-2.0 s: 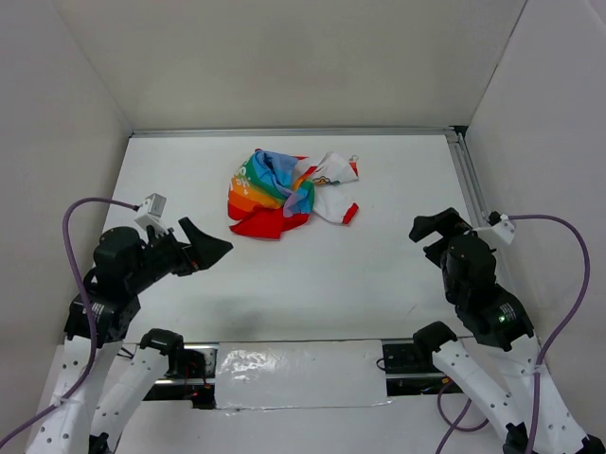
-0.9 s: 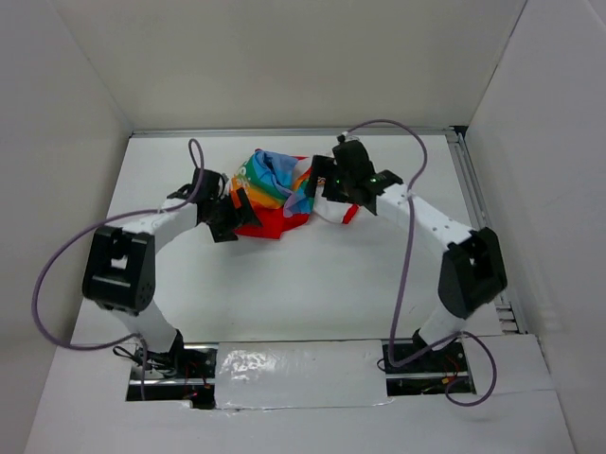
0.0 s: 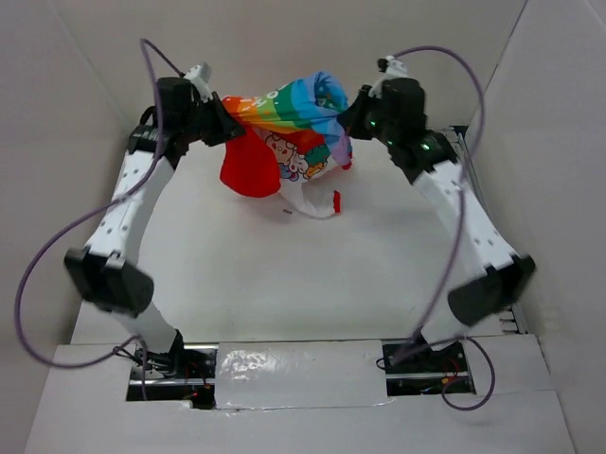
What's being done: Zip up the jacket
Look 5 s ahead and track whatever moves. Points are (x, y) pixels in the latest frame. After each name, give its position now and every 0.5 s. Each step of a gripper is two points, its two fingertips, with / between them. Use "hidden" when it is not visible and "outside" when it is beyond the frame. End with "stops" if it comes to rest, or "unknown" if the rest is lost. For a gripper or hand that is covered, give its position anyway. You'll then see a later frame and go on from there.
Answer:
rainbow, white and red hooded jacket: (289, 140) (280, 266) (280, 271) (290, 268) (318, 257) (331, 242) (328, 242) (323, 241) (318, 241) stops
robot's left gripper: (242, 131)/(242, 131) (240, 282)/(258, 277) (234, 263)/(259, 251) (236, 263)/(264, 251) (270, 314)/(298, 318) (289, 277)/(320, 276) (249, 258)/(278, 248) (265, 250)/(290, 242) (285, 196)/(310, 191) (257, 183)/(284, 175) (283, 293)/(311, 291)
robot's right gripper: (342, 118)/(342, 118) (370, 270)/(397, 285) (351, 253)/(379, 266) (361, 277)/(362, 277) (381, 177)/(382, 177) (375, 200)/(404, 214) (351, 238)/(379, 251) (337, 250)/(365, 259) (245, 316)/(273, 305) (337, 209)/(364, 220) (356, 202)/(381, 215)

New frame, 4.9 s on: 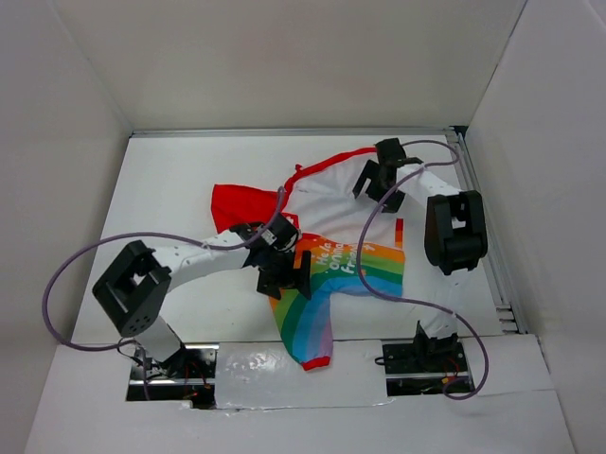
rainbow, white and red hooded jacket: (315, 240) (319, 226) (318, 219) (319, 219) (319, 219) (319, 219) (319, 219) (319, 219) (319, 219) (315, 219) (299, 219)
robot's left gripper: (281, 297)/(309, 295) (279, 245)/(303, 233) (278, 196)/(301, 190) (251, 227)/(277, 222) (247, 285)/(272, 279) (243, 283)/(269, 276) (241, 284)/(267, 276) (240, 285)/(265, 278) (248, 285)/(272, 279) (256, 275)/(280, 268) (246, 278)/(270, 268)
robot's right gripper: (357, 198)/(382, 211) (332, 254)/(360, 264) (294, 262)/(324, 267) (409, 243)/(429, 268) (420, 251)/(436, 275) (424, 256)/(424, 256) (392, 225)/(392, 225) (405, 222)/(434, 235) (412, 237)/(440, 249) (414, 244)/(416, 245) (346, 243)/(348, 242)

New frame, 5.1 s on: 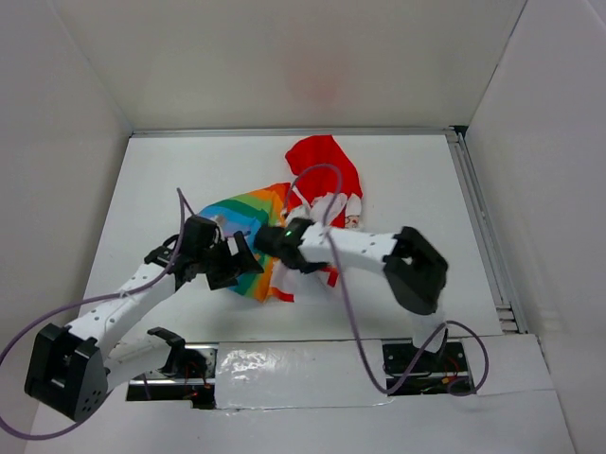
rainbow, white and red hooded jacket: (294, 219) (291, 224) (288, 230) (288, 230) (288, 230) (289, 223) (289, 211) (295, 207) stops
robot's left gripper: (237, 282)/(262, 270) (231, 289)/(255, 275) (230, 283)/(253, 268) (212, 277)/(230, 254) (228, 273)/(248, 257) (243, 288)/(266, 275) (246, 286)/(270, 275) (272, 274)/(300, 273) (284, 276)/(313, 277) (293, 282)/(301, 282) (303, 273)/(304, 273)
robot's right gripper: (324, 262)/(326, 261) (285, 294)/(315, 279) (293, 290)/(321, 287) (220, 309)/(249, 291) (282, 301)/(312, 294) (313, 289)/(322, 290) (362, 256)/(372, 257) (350, 248)/(382, 253) (350, 261)/(380, 270) (352, 264)/(381, 274) (345, 252)/(373, 261)

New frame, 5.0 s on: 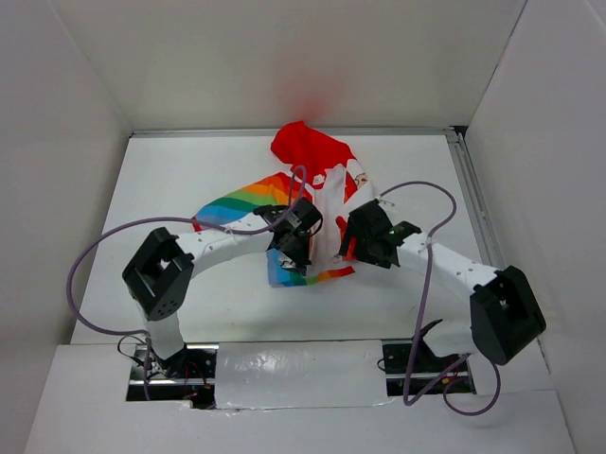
robot's left gripper: (303, 273)/(304, 273) (302, 277)/(302, 277) (304, 280)/(305, 280) (302, 285)/(303, 285) (299, 287)/(300, 287) (292, 292)/(293, 292) (291, 294)/(291, 294) stops
robot's right gripper: (345, 252)/(373, 261) (341, 248)/(361, 253) (339, 247)/(360, 253) (338, 244)/(355, 249) (336, 243)/(357, 249) (338, 244)/(361, 251) (342, 246)/(364, 253) (359, 251)/(368, 255) (369, 258)/(371, 259) (379, 265)/(379, 265) (357, 284)/(361, 285)

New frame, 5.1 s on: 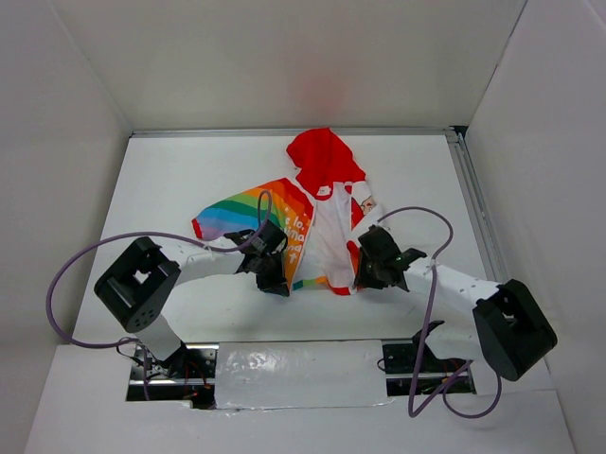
rainbow, white and red hooded jacket: (302, 218) (302, 218) (300, 217) (306, 222) (315, 231) (315, 233) (315, 233) (315, 234) (315, 235) (315, 237) (314, 240)
robot's left gripper: (286, 293)/(287, 293) (286, 293)/(286, 293) (286, 293)/(286, 293) (300, 274)/(301, 274) (311, 253)/(312, 253) (317, 249)/(317, 249) (319, 252)/(319, 252) (320, 252)/(320, 252) (320, 253)/(320, 253) (327, 260)/(327, 260) (326, 242)/(327, 243)
robot's right gripper: (355, 282)/(363, 283) (356, 279)/(366, 281) (358, 277)/(358, 277) (341, 249)/(341, 249) (329, 253)/(329, 253) (333, 252)/(333, 252) (335, 248)/(335, 248) (333, 248)/(333, 248) (331, 247)/(331, 247) (332, 225)/(332, 225) (355, 224)/(355, 224)

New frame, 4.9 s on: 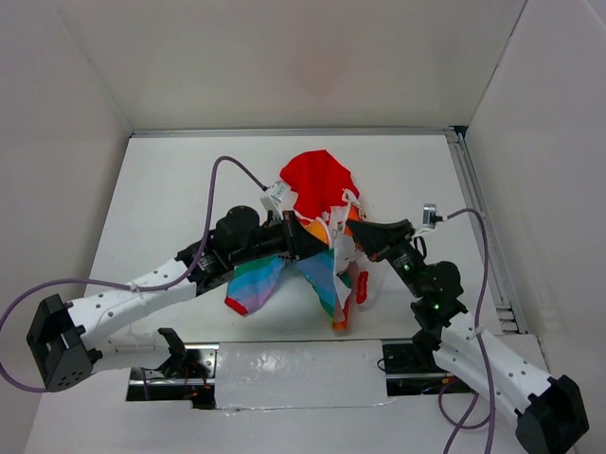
rainbow, white and red hooded jacket: (313, 239) (315, 243) (317, 244) (317, 246) (318, 251) stops
robot's left gripper: (327, 245)/(328, 245) (329, 230)/(330, 231) (340, 244)/(341, 244) (325, 240)/(326, 240) stops
robot's right gripper: (348, 219)/(348, 219) (349, 235)/(349, 235) (343, 221)/(343, 221) (359, 221)/(359, 221) (349, 232)/(349, 232) (342, 235)/(342, 235) (348, 234)/(348, 234) (345, 232)/(345, 232) (342, 233)/(342, 233) (339, 236)/(339, 236) (340, 238)/(340, 238)

